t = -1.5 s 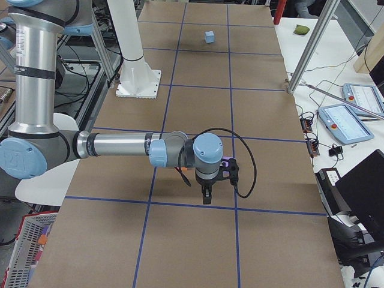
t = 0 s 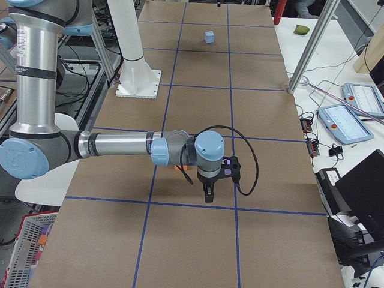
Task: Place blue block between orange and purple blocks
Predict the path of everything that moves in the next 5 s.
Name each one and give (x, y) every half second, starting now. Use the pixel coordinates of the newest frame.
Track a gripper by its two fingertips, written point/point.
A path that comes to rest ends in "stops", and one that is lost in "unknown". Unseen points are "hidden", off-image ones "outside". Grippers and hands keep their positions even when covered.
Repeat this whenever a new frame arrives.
light blue block: (209, 37) (209, 37) (209, 37) (209, 37) (209, 39) (210, 42) (210, 46) (211, 60) (214, 79) (214, 83) hidden
robot's left gripper: (218, 1)/(217, 6) (213, 17)/(215, 23) (209, 27)/(211, 34) (207, 31)/(209, 38) (207, 34)/(208, 39) (208, 36)/(209, 40) (209, 44)/(210, 48) (207, 63)/(208, 68) (212, 77)/(212, 82) (212, 81)/(213, 86) (212, 80)/(212, 87)
robot's right gripper: (207, 176)/(208, 198) (207, 176)/(208, 198) (207, 177)/(208, 198) (207, 177)/(208, 198) (206, 177)/(208, 198) (206, 177)/(207, 199) (206, 177)/(208, 198) (209, 173)/(211, 194) (208, 172)/(210, 193) (209, 170)/(211, 191) (210, 169)/(212, 190)

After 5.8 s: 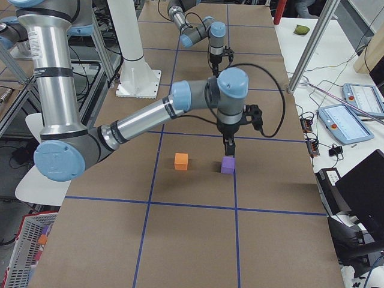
light blue block: hidden hidden (212, 84) (212, 84) (212, 84) (212, 84) (213, 83) (214, 79) (216, 75) (216, 94) (214, 119)
robot's left gripper: (213, 73)/(214, 82) (217, 47)/(217, 55) (219, 22)/(216, 30) (221, 2)/(217, 9) outside/(218, 3) stops
robot's right gripper: (224, 133)/(228, 153) (230, 81)/(233, 96) (223, 62)/(224, 74) (217, 67)/(217, 78) (216, 72)/(216, 81) (215, 76)/(215, 85) (213, 80)/(214, 89) (213, 82)/(213, 87) (217, 73)/(217, 79) (217, 87)/(217, 94) (215, 122)/(215, 131)

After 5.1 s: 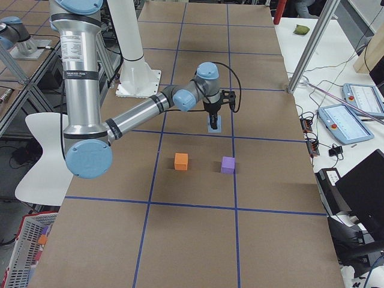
light blue block: (214, 124) (211, 136) (208, 149) (205, 161) (205, 162) (205, 163) (205, 163) (205, 163) hidden hidden hidden
robot's left gripper: outside/(218, 3) outside/(218, 3) outside/(218, 3) outside/(218, 3) outside/(218, 3) outside/(218, 3) outside/(218, 2) outside outside outside outside
robot's right gripper: (214, 128)/(214, 136) (211, 148)/(211, 157) (209, 157)/(209, 166) (206, 157)/(206, 166) (205, 159)/(205, 167) (206, 157)/(206, 170) (209, 151)/(209, 166) (215, 150)/(217, 168) (206, 169)/(209, 191) (199, 178)/(200, 200) (200, 183)/(201, 205)

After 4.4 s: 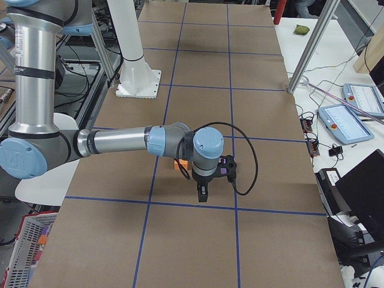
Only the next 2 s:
robot's right gripper: (200, 175)/(202, 197) (200, 183)/(200, 205) stops

